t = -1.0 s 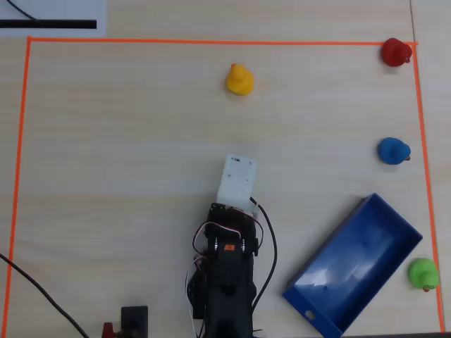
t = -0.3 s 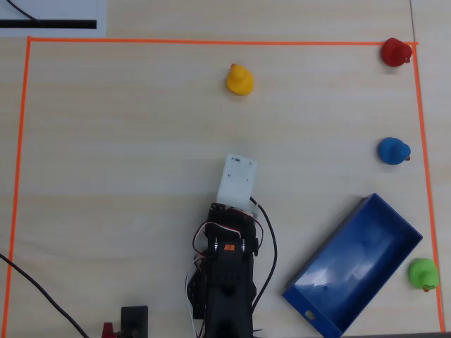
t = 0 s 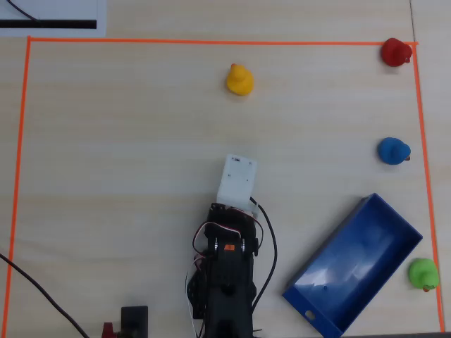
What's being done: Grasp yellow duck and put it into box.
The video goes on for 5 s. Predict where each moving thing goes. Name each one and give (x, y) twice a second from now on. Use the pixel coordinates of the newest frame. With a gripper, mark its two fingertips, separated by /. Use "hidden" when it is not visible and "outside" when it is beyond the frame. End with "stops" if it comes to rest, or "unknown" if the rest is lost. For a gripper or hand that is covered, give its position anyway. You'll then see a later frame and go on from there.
yellow rubber duck: (240, 80) (240, 80) (240, 80) (240, 80) (240, 80) (240, 80) (240, 80) (240, 80) (242, 79) (249, 78) (307, 138)
gripper: (228, 210)/(227, 209) (228, 210)/(227, 209) (228, 210)/(227, 209) (228, 210)/(227, 210) (233, 169)/(228, 168) (233, 114)/(220, 111) (252, 87)/(229, 80) (257, 82)/(231, 76) (255, 81)/(230, 76) (257, 79)/(250, 77) (284, 74)/(278, 70)

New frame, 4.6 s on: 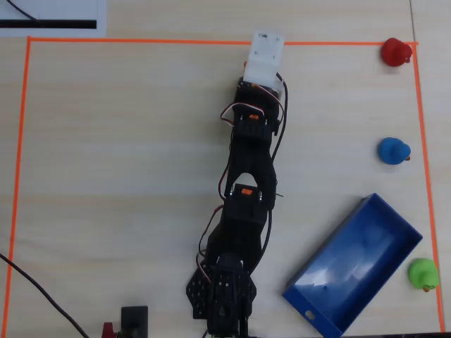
yellow rubber duck: (251, 77) (321, 153) (379, 220) (384, 245) (393, 243) (388, 249) stops
gripper: (259, 80)/(253, 78) (309, 87)/(304, 82) (351, 245)/(351, 238) (371, 250)/(372, 243) (380, 248)/(381, 241) (382, 249)/(384, 222) (355, 192)/(355, 192) (234, 197)/(234, 197) (224, 211)/(224, 211) stops

